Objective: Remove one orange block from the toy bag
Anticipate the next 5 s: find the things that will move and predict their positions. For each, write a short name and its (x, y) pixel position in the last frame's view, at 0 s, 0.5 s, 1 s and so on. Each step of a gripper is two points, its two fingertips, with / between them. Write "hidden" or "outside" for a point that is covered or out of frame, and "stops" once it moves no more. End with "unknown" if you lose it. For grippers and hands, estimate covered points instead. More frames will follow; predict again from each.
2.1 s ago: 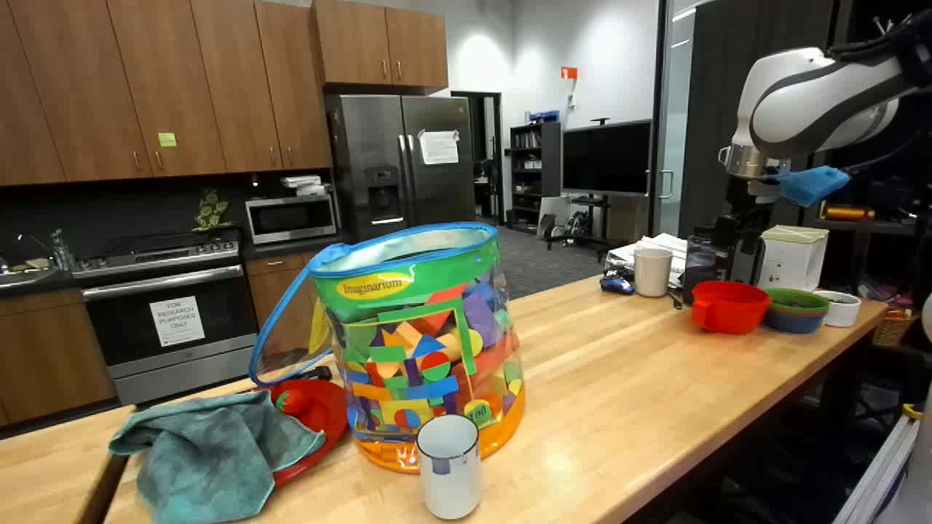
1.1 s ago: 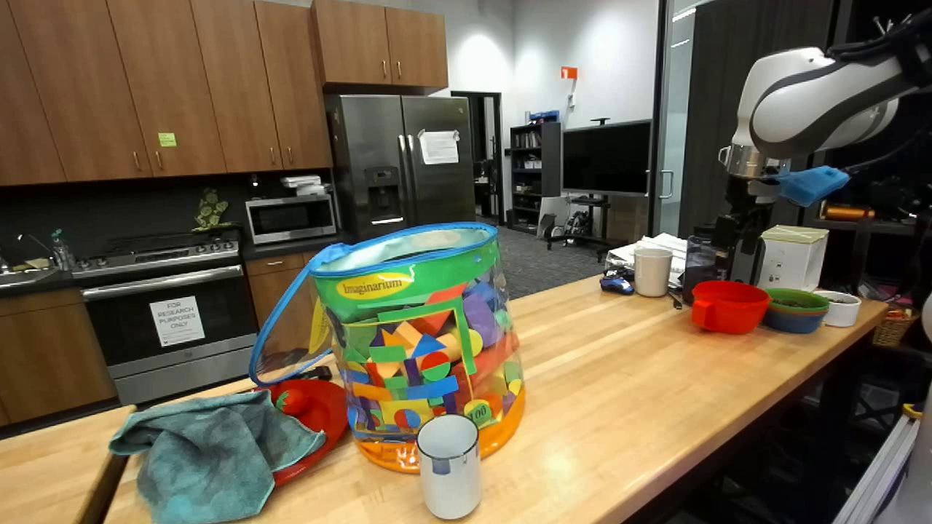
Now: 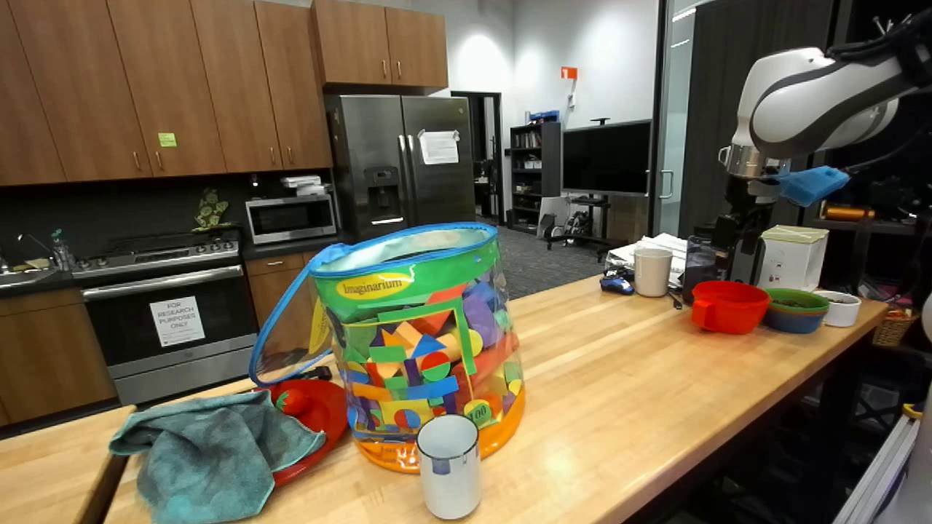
gripper: (744, 253)/(721, 267) (744, 253)/(721, 267) (744, 253)/(721, 267) (744, 253)/(721, 267) (744, 253)/(721, 267) (733, 235)/(710, 249) (666, 161)/(650, 168) (603, 118)/(593, 114) (545, 116)/(541, 102) (499, 127)/(499, 107) (469, 150)/(471, 126)

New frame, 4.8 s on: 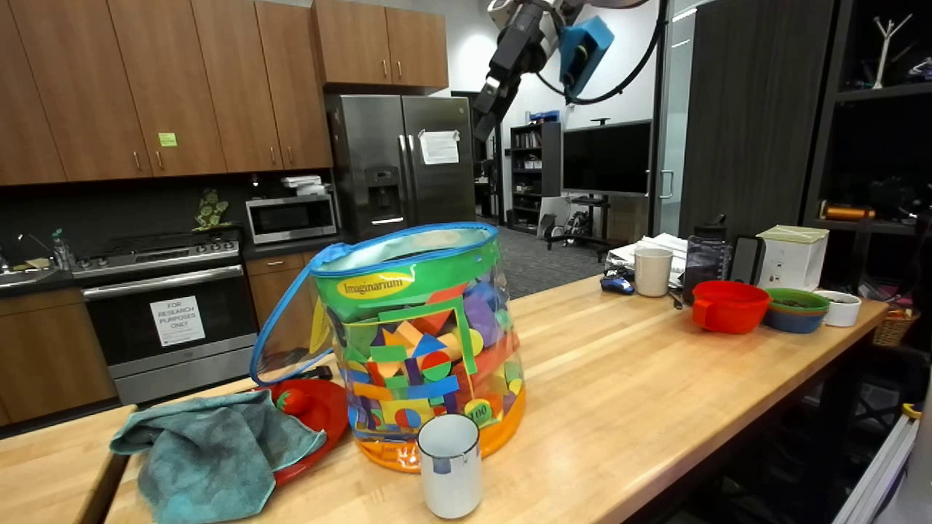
gripper: (478, 141)/(479, 117) (469, 152)/(471, 128) (469, 152)/(470, 128) (473, 155)/(479, 137) (447, 190)/(466, 176) (429, 238)/(460, 229) (438, 229)/(470, 229) (432, 230)/(466, 237) (420, 251)/(460, 268) (454, 250)/(497, 264) (463, 239)/(505, 254)

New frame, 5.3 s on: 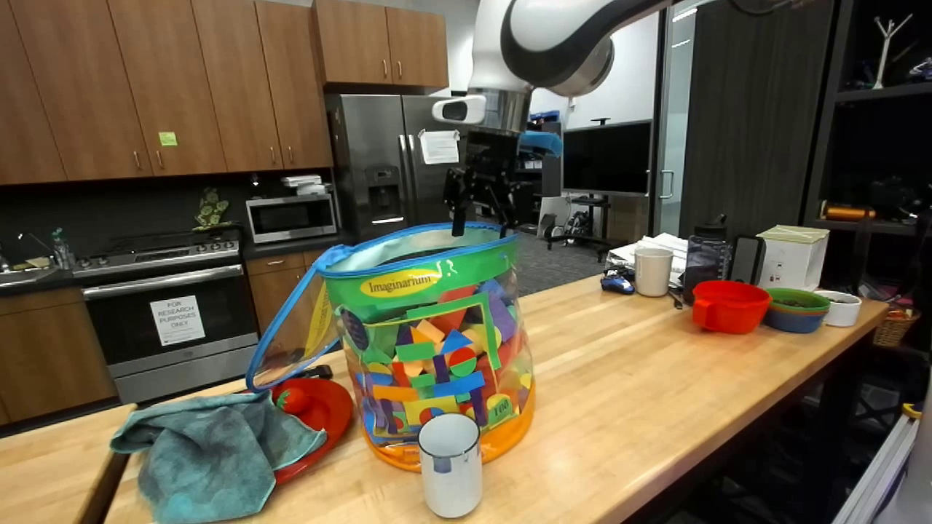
long orange block: (454, 290) (457, 291) (460, 293) (468, 296) (469, 297) (467, 297) (470, 293) (475, 288) (479, 283) (482, 259) (479, 236)
clear toy bag of colorful blocks: (433, 344) (435, 344) (438, 344) (450, 346) (453, 346) stops
gripper: (460, 238)/(502, 253) (446, 248)/(492, 262) (464, 259)/(514, 266) (457, 284)/(511, 280) (428, 307)/(482, 307) (433, 307)/(486, 309) (459, 295)/(507, 296) (477, 286)/(512, 290) (487, 282)/(506, 286) (486, 265)/(503, 269) (479, 244)/(496, 247)

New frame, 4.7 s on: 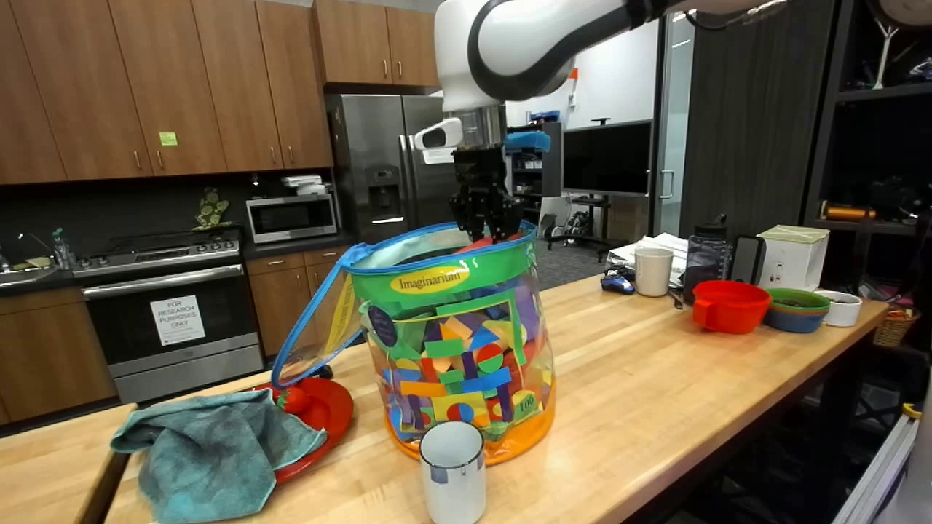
long orange block: (482, 250) (477, 228) (473, 196) (492, 180) (538, 179) (599, 184) (657, 247) (693, 326) (683, 351) (655, 351) (649, 354)
gripper: (483, 258)/(500, 262) (477, 233)/(493, 236) (472, 202)/(487, 206) (486, 181)/(498, 186) (529, 172)/(539, 178) (598, 180)/(608, 185) (655, 246)/(666, 251) (700, 343)/(718, 350) (668, 336)/(685, 346) (647, 341)/(664, 353) (636, 376)/(656, 389)

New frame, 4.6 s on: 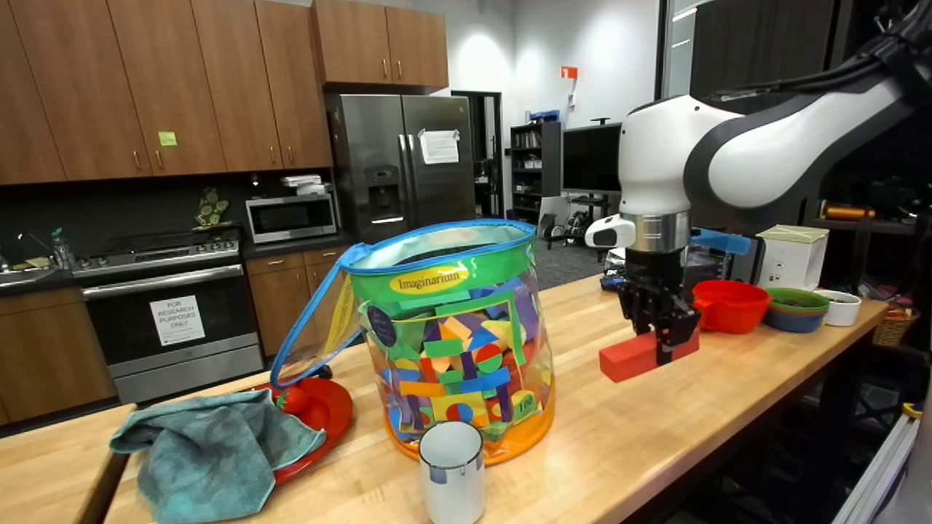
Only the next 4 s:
long orange block: (650, 351) (649, 354) (648, 358) (650, 361) (662, 363) (666, 379) (667, 393) (669, 406) (670, 418)
gripper: (644, 349)/(662, 361) (634, 379)/(655, 392) (637, 363)/(656, 375) (644, 354)/(661, 366) (657, 354)/(674, 366) (660, 372)/(677, 386) (663, 396)/(683, 415) (654, 387)/(691, 421) (638, 349)/(673, 374)

